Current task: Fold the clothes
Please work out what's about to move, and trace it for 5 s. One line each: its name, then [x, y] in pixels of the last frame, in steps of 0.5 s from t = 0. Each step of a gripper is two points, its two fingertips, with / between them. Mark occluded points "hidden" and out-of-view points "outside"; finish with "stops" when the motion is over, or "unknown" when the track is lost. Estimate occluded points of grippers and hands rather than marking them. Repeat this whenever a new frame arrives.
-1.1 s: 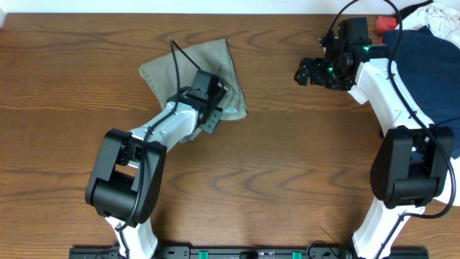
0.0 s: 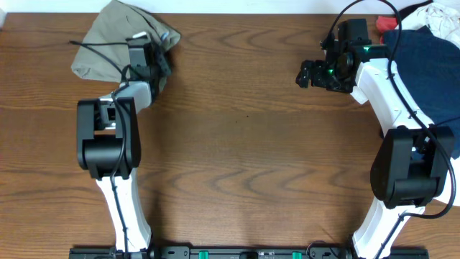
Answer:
left gripper: [153, 56]/[162, 58] [144, 45]/[164, 45] [133, 43]/[160, 42] [120, 55]/[146, 54] [111, 55]/[137, 54] [104, 47]/[131, 45] [98, 40]/[126, 36] [92, 36]/[122, 32] [86, 33]/[118, 29] [80, 30]/[115, 26] [80, 30]/[115, 26]
right gripper: [300, 86]/[298, 79] [300, 86]/[298, 79] [300, 86]/[298, 79] [300, 86]/[298, 79] [301, 85]/[298, 78] [302, 84]/[299, 77] [302, 82]/[300, 76] [333, 80]/[347, 77] [370, 77]/[406, 79] [406, 80]/[458, 86] [386, 103]/[433, 105]

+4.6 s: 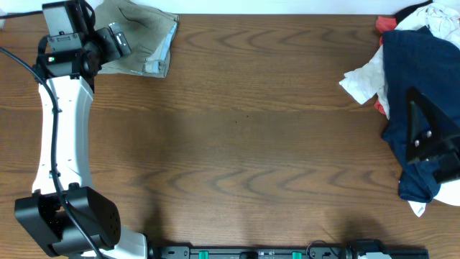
left gripper: [80, 30]/[115, 26] [80, 30]/[115, 26] [80, 30]/[115, 26] [80, 30]/[115, 26] [80, 30]/[115, 26] [80, 30]/[115, 26] [80, 30]/[115, 26] [89, 42]/[126, 38] [105, 117]/[145, 112] [109, 142]/[150, 136] [110, 150]/[150, 142]
right gripper: [411, 89]/[459, 94] [380, 106]/[427, 108] [349, 124]/[395, 123] [338, 138]/[382, 136] [332, 146]/[374, 146] stops

